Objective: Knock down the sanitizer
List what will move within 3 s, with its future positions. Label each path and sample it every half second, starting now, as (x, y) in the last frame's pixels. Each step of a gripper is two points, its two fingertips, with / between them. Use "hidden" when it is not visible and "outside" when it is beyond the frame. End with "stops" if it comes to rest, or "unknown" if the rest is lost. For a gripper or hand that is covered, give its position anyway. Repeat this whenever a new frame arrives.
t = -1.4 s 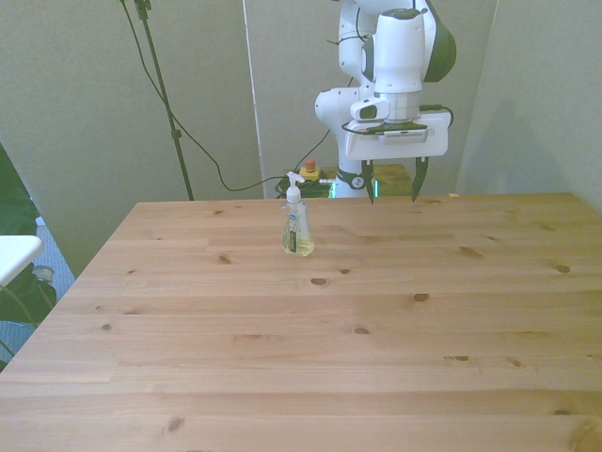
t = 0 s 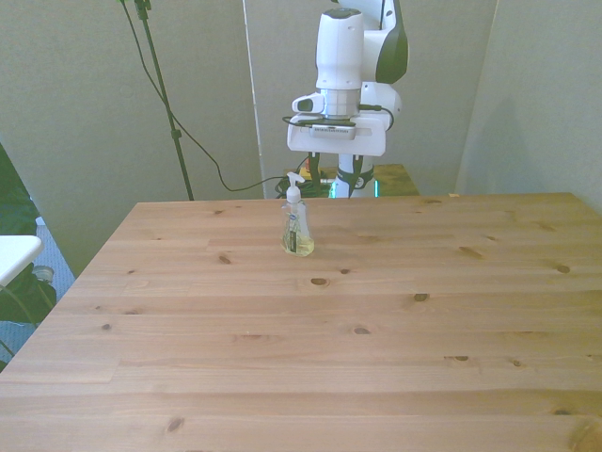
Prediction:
clear sanitizer pump bottle: (296, 221) (296, 221) (296, 221) (293, 225) (278, 266) (273, 282) (273, 282)
robot gripper: (316, 196)/(349, 198) (313, 210)/(329, 211) (314, 214)/(317, 214) (296, 219)/(299, 219) (276, 227)/(279, 227) (282, 226)/(285, 226) (306, 218)/(308, 218)

